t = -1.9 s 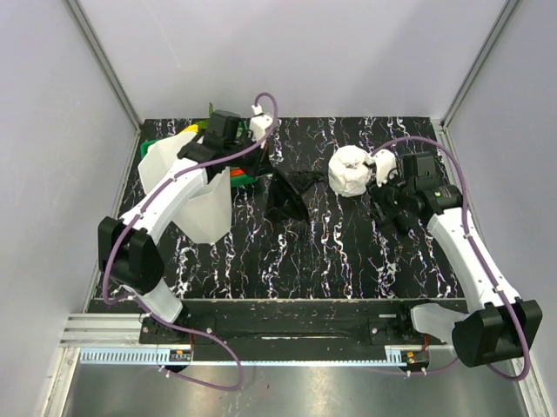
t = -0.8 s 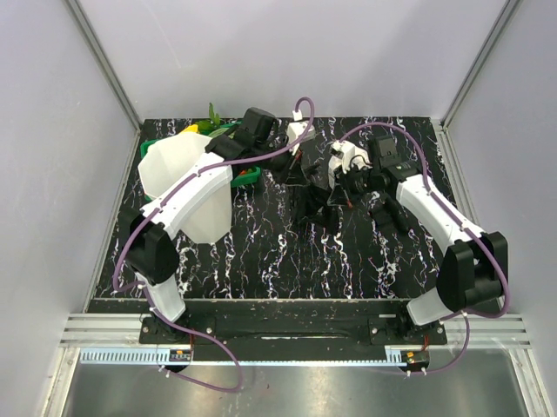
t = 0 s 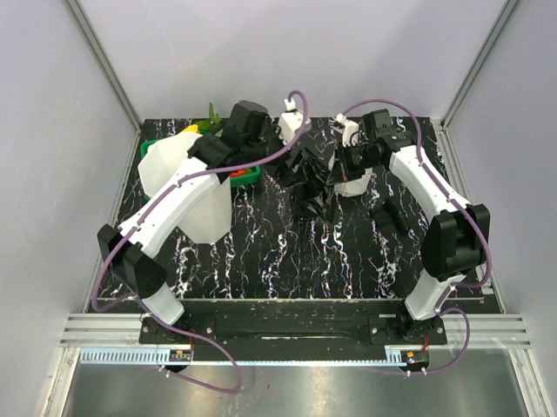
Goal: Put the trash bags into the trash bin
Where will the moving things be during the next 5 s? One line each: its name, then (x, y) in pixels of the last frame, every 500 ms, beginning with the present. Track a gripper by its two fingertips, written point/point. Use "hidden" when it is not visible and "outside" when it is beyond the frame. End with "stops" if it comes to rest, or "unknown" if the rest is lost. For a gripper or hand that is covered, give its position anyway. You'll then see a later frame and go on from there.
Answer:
unfolded black trash bag: (312, 185) (312, 189) (316, 194) (320, 198) (320, 196) (324, 199) (325, 202) stops
robot's left gripper: (290, 159)/(305, 179) (305, 172)/(315, 189) (312, 181)/(318, 195) (324, 191)/(324, 191) (311, 185)/(311, 185) (316, 183)/(321, 207) (316, 181)/(316, 204) (323, 182)/(318, 203) (323, 180)/(319, 196) (323, 184)/(321, 192) (323, 187)/(323, 187)
robot's right gripper: (328, 183)/(328, 183) (321, 187)/(321, 187) (325, 189)/(325, 189) (326, 193)/(326, 193) (336, 193)/(336, 193) (334, 193)/(334, 193) (336, 202)/(336, 202) stops

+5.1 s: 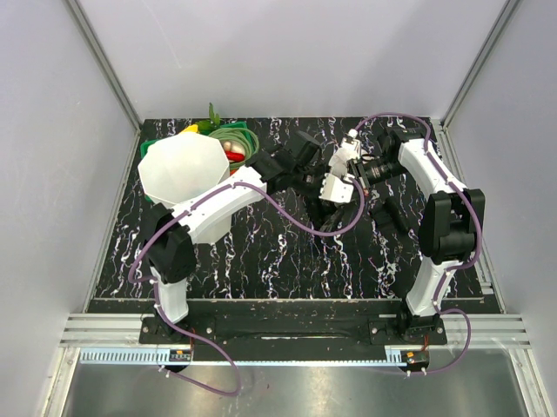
unfolded black trash bag: (325, 205) (326, 207) (328, 208) (328, 208) (329, 208) (328, 208) (318, 207) (299, 207) stops
robot's left gripper: (323, 187)/(323, 187) (320, 196)/(320, 196) (321, 198)/(321, 198) (320, 200)/(320, 200) (320, 199)/(320, 199) (319, 200)/(319, 200) (314, 200)/(314, 200) (296, 201)/(296, 201) (296, 199)/(296, 199) stops
robot's right gripper: (336, 204)/(336, 204) (335, 202)/(337, 202) (335, 190)/(340, 189) (330, 193)/(336, 192) (329, 194)/(332, 193) (335, 197)/(335, 197) (352, 166)/(352, 166) (366, 161)/(366, 161) (332, 193)/(340, 191) (326, 198)/(334, 197) (330, 202)/(340, 200)

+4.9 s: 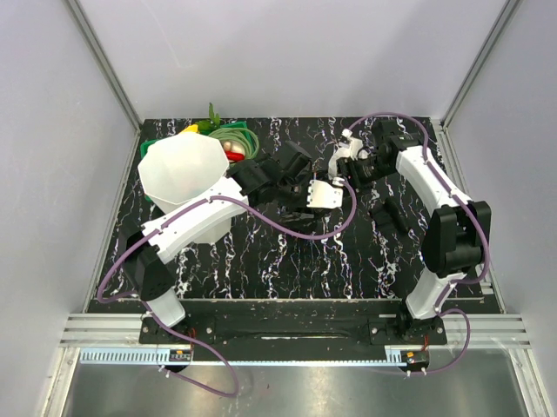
unfolded black trash bag: (302, 207) (302, 207) (305, 205) (312, 200) (335, 184) (333, 176) (317, 174) (313, 173) (313, 172) (314, 176) (319, 176)
robot's left gripper: (299, 196)/(299, 196) (299, 195)/(299, 195) (300, 193)/(300, 193) (293, 189)/(293, 189) (281, 170)/(281, 170) (289, 155)/(297, 174) (320, 153)/(338, 171) (318, 164)/(331, 173) (320, 169)/(321, 169) (323, 170)/(323, 170) (302, 154)/(304, 155)
robot's right gripper: (330, 202)/(341, 200) (327, 205)/(336, 205) (324, 205)/(324, 205) (344, 184)/(344, 184) (367, 161)/(367, 161) (356, 161)/(356, 161) (333, 165)/(333, 165) (330, 163)/(330, 163) (329, 166)/(329, 166) (330, 168)/(330, 168) (337, 167)/(337, 167)

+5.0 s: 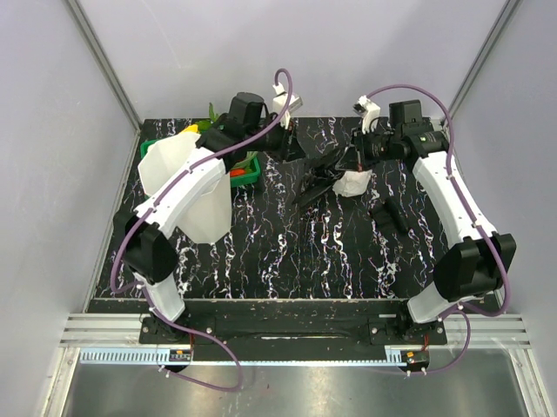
unfolded black trash bag: (319, 175) (317, 172) (315, 173) (316, 174) (305, 168) (304, 169) (309, 168) (313, 166) (316, 166) (314, 157) (314, 149)
robot's left gripper: (303, 154)/(306, 156) (326, 163)/(338, 180) (327, 168)/(332, 176) (331, 174)/(331, 174) (311, 157)/(311, 157) (313, 159)/(313, 159) (316, 160)/(316, 160) (308, 157)/(308, 157) (280, 145)/(280, 145) (267, 140)/(267, 140) (261, 141)/(261, 141)
robot's right gripper: (337, 167)/(337, 167) (333, 160)/(333, 160) (331, 162)/(331, 162) (330, 162)/(332, 162) (332, 161)/(339, 160) (319, 166)/(325, 164) (318, 165)/(318, 165) (329, 168)/(329, 168) (351, 166)/(351, 166) (367, 156)/(367, 156) (381, 152)/(381, 152)

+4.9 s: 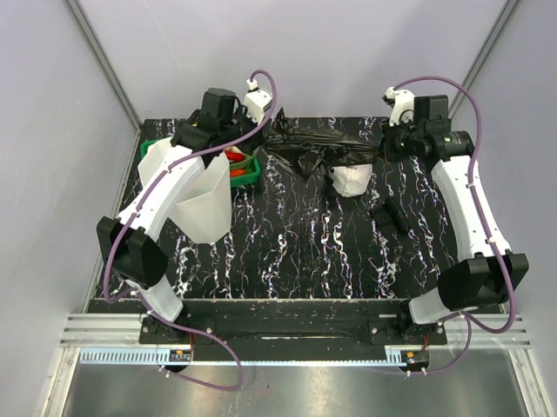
unfolded black trash bag: (314, 149) (315, 149) (327, 200) (306, 187) (311, 189) (313, 189) (318, 189) (326, 180) (329, 170) (333, 165) (333, 154)
robot's left gripper: (262, 141)/(262, 141) (256, 138)/(256, 138) (298, 167)/(298, 167) (302, 151)/(302, 151) (304, 152)/(304, 152) (304, 150)/(304, 150) (304, 151)/(304, 151) (282, 145)/(297, 161) (279, 141)/(294, 153) (277, 128)/(292, 140) (286, 147)/(305, 159)
robot's right gripper: (378, 153)/(378, 153) (383, 160)/(383, 160) (352, 172)/(369, 165) (338, 208)/(350, 196) (327, 206)/(341, 189) (326, 203)/(341, 185) (331, 194)/(331, 194) (339, 177)/(339, 177) (340, 163)/(340, 163) (339, 152)/(339, 152) (339, 134)/(339, 134)

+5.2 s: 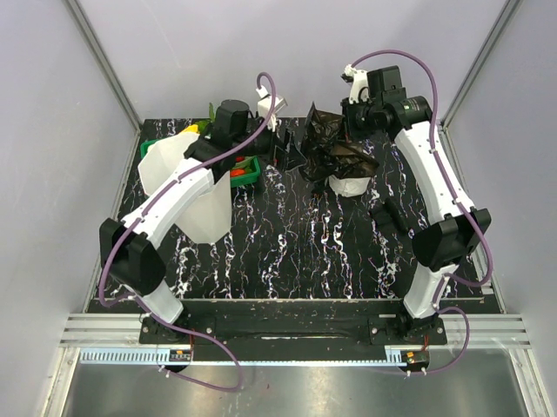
unfolded black trash bag: (333, 149) (336, 147) (338, 149) (338, 148) (338, 147) (340, 149) (341, 150) (342, 153) (335, 151) (321, 121) (320, 82)
robot's left gripper: (286, 148)/(306, 161) (295, 155)/(315, 168) (297, 157)/(318, 169) (295, 155)/(316, 167) (303, 164)/(327, 176) (306, 166)/(331, 176) (314, 162)/(339, 172) (315, 166)/(334, 174) (323, 164)/(323, 164) (259, 132)/(259, 132) (270, 29)/(270, 29)
robot's right gripper: (338, 137)/(338, 137) (337, 135)/(337, 135) (335, 136)/(335, 136) (336, 137)/(336, 137) (335, 132)/(335, 132) (334, 133)/(334, 133) (333, 132)/(333, 132) (332, 138)/(332, 138) (334, 144)/(334, 144) (379, 122)/(379, 122) (353, 34)/(353, 34)

